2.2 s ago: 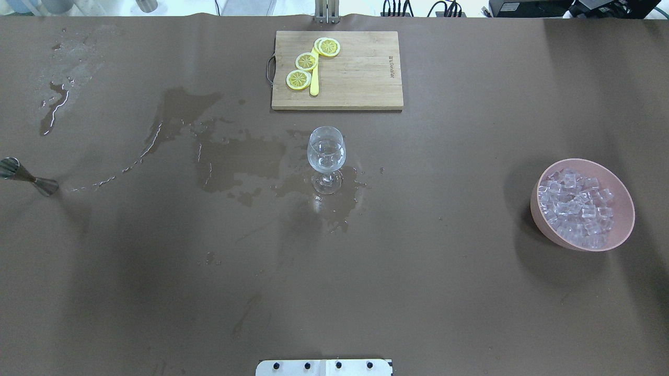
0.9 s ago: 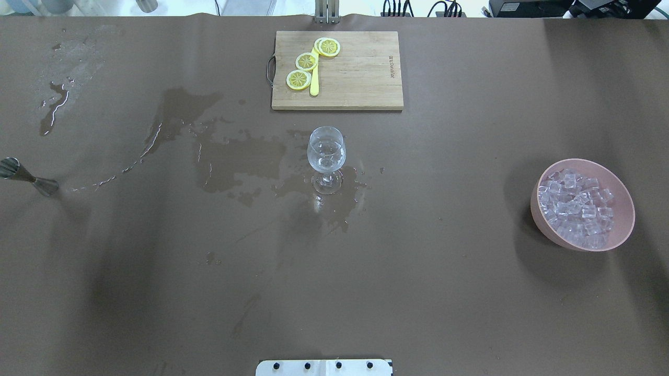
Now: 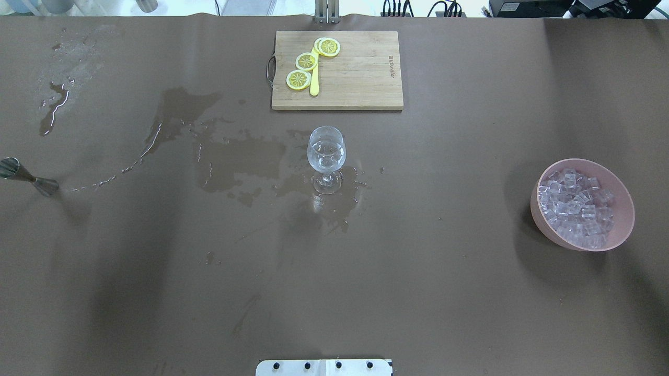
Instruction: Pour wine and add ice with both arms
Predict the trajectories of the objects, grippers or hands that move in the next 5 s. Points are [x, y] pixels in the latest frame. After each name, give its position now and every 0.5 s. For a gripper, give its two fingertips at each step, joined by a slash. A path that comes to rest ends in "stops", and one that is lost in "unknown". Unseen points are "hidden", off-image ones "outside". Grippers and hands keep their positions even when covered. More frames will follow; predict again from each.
robot's left gripper: outside outside outside outside outside outside outside outside outside/[25, 205] [2, 188]/[29, 199] [2, 180]/[31, 190]
robot's right gripper: outside outside [646, 163]/outside [621, 167]/outside [600, 163]/[648, 173] [592, 160]/[639, 170] [577, 151]/[622, 162] [577, 152]/[621, 165] [570, 159]/[614, 172] [565, 164]/[610, 177] [564, 167]/[608, 180]

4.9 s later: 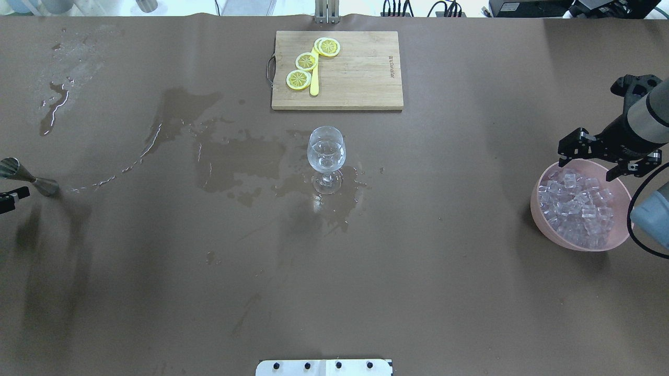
robot's left gripper: [1, 181]/[29, 191] [21, 184]/[49, 193] [28, 185]/[53, 193] [28, 185]/[53, 193] [30, 183]/[53, 191] [30, 181]/[51, 188] [24, 176]/[45, 183] [29, 168]/[51, 175] [32, 166]/[52, 172] [30, 167]/[49, 173] [31, 168]/[46, 173]
robot's right gripper: [564, 166]/[608, 179] [563, 168]/[607, 181] [566, 176]/[610, 188] [567, 183]/[610, 195] [561, 188]/[604, 200] [558, 190]/[599, 202] [561, 195]/[602, 207] [560, 200]/[598, 211] [561, 204]/[590, 213] [562, 205]/[592, 214] [559, 204]/[598, 216]

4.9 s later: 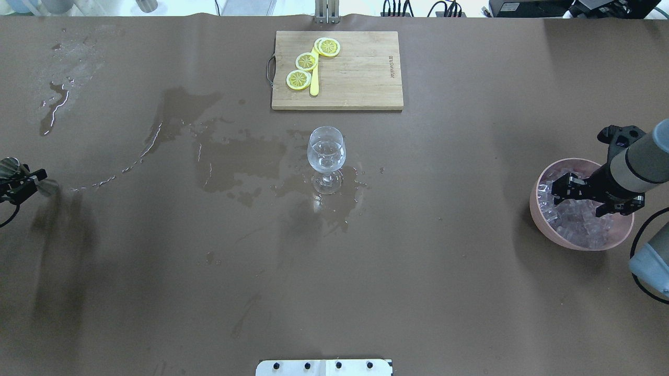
steel jigger: [28, 178] [28, 177] [27, 177] [27, 175] [27, 173] [26, 171] [24, 169] [24, 167] [28, 158] [36, 140] [44, 122]
clear ice cube: [574, 207] [574, 207] [572, 208] [572, 207] [572, 205] [573, 204] [574, 202] [577, 198] [579, 194] [582, 191] [584, 188]
robot's left gripper: [30, 168]/[47, 173] [32, 168]/[46, 172] [33, 168]/[46, 172] [35, 168]/[45, 171] [35, 168]/[45, 171] [36, 167]/[44, 170] [36, 167]/[44, 169] [37, 166]/[44, 168] [35, 162]/[41, 164] [33, 154]/[40, 156] [53, 129]/[60, 130]
robot's right gripper: [558, 204]/[598, 215] [562, 207]/[595, 216] [568, 207]/[578, 210] [569, 202]/[579, 206] [559, 194]/[595, 205] [562, 196]/[597, 206] [572, 200]/[584, 203] [572, 196]/[582, 199] [576, 191]/[586, 194] [580, 190]/[590, 193] [581, 187]/[591, 190]

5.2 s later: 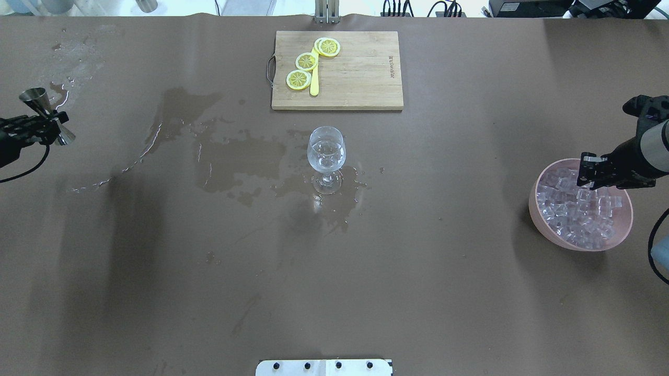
steel jigger: [47, 115] [64, 98] [82, 80] [103, 68] [129, 55] [160, 41] [195, 42] [229, 47] [259, 57] [271, 77] [282, 97]
clear ice cube: [585, 187] [586, 185] [587, 183] [588, 181] [591, 178] [600, 174] [613, 172] [627, 171] [635, 170] stops
robot's left gripper: [61, 115]/[69, 116] [77, 93]/[85, 94] [92, 79]/[100, 80] [115, 71]/[123, 71] [141, 58]/[150, 59] [169, 44]/[178, 47] [204, 47]/[213, 52] [236, 54]/[245, 60] [258, 60]/[267, 67] [261, 60]/[269, 68] [280, 91]/[287, 99]
robot's right gripper: [581, 185]/[592, 188] [581, 183]/[591, 186] [581, 180]/[592, 183] [584, 178]/[594, 181] [588, 176]/[598, 179] [596, 171]/[606, 175] [608, 170]/[619, 173] [627, 169]/[639, 172] [633, 167]/[644, 170] stops

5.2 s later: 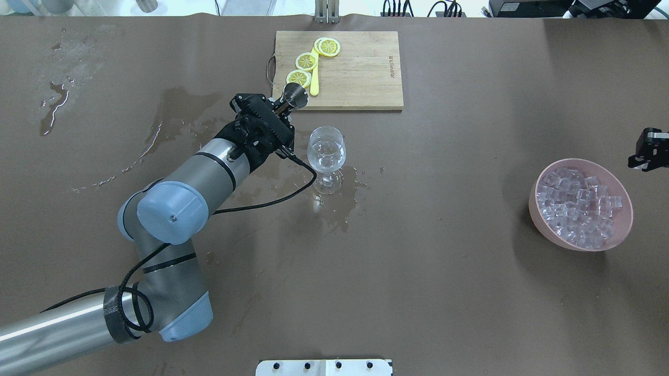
steel jigger: [286, 106] [289, 105] [290, 104] [292, 111] [295, 118] [296, 121] [295, 118] [296, 117] [294, 116] [288, 113] [283, 110]

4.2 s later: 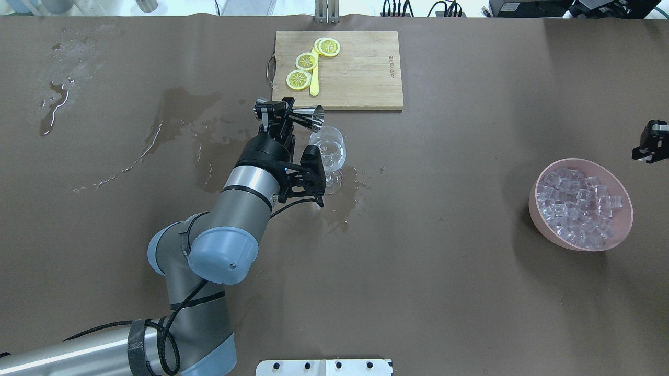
steel jigger: [292, 115] [286, 112] [283, 112] [287, 122] [291, 124] [293, 112] [281, 98] [244, 86] [188, 87] [136, 99] [96, 100]
clear ice cube: [641, 160] [640, 159] [638, 159] [638, 159] [639, 159] [639, 159] [635, 155] [622, 147] [592, 138] [534, 130] [491, 130]
robot's left gripper: [291, 101]/[293, 110] [287, 97]/[288, 106] [283, 96]/[284, 105] [289, 108]/[290, 116] [293, 112]/[294, 120] [293, 97]/[295, 107] [281, 86]/[286, 96] [241, 78]/[248, 87] [192, 82]/[200, 89] [141, 94]/[149, 100] [106, 89]/[114, 94]
robot's right gripper: [638, 158]/[649, 161] [637, 157]/[648, 160] [635, 156]/[647, 159] [635, 156]/[647, 159] [636, 156]/[647, 159] [636, 156]/[647, 159] [633, 151]/[644, 154] [622, 145]/[634, 148] [587, 137]/[599, 140] [522, 127]/[534, 131] [481, 124]/[493, 129]

